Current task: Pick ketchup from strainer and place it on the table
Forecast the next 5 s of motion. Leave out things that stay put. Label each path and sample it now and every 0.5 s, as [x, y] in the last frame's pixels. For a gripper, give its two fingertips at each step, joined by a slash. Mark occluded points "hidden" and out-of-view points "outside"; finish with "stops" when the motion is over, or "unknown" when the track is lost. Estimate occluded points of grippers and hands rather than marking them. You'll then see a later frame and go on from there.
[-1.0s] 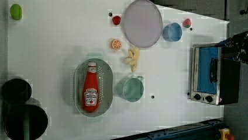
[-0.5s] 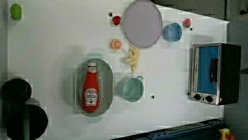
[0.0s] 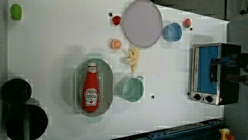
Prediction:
red ketchup bottle: [91, 89] [91, 89] [91, 89] [91, 89] [91, 89] [91, 89] [96, 88] [106, 88] [116, 87] [144, 68] [174, 50]
robot gripper: [214, 62]/[225, 78] [154, 84]/[156, 88] [111, 98]/[115, 102] [96, 102]/[103, 107] [91, 100]/[100, 104] [86, 98]/[97, 100] [89, 97]/[101, 99] [99, 97]/[111, 99] [108, 97]/[121, 100] [137, 74]/[150, 77] [167, 55]/[180, 62]

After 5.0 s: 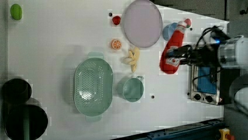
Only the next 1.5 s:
red ketchup bottle: [173, 50] [192, 53] [189, 65] [177, 67]
robot gripper: [165, 55]/[179, 62] [187, 55]/[198, 64] [185, 65]/[194, 73] [173, 67]/[181, 75]

